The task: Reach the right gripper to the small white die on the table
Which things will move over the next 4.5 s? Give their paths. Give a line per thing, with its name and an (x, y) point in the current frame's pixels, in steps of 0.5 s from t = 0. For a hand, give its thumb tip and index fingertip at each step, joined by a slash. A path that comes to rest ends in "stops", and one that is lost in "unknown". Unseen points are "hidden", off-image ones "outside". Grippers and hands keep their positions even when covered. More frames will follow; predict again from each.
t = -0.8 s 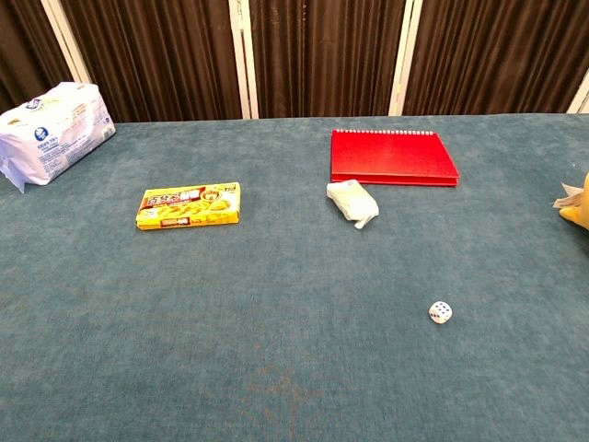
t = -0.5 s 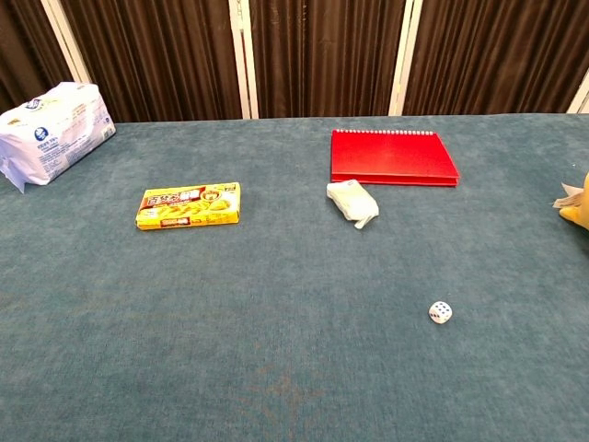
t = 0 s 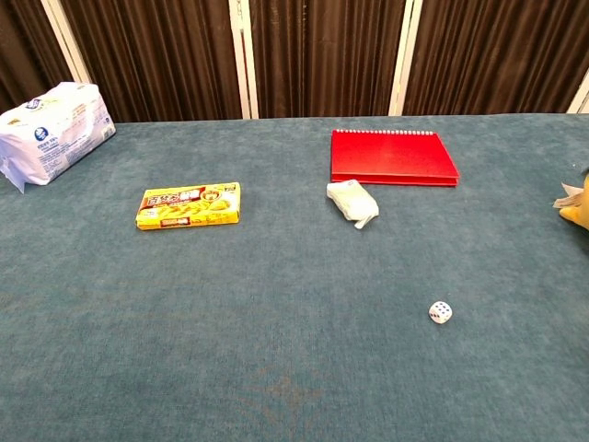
small white die: (440, 312) (440, 312) (440, 312) (440, 312) (440, 312) (440, 312) (445, 315) (452, 318) stops
black and silver robot hand: outside (574, 374)/(488, 285) (550, 381)/(469, 299) (531, 386)/(455, 310) (524, 380)/(450, 306) (513, 374)/(440, 302) (517, 384)/(443, 315) (544, 402)/(463, 332) (572, 350)/(502, 271) (587, 267)/(545, 180)

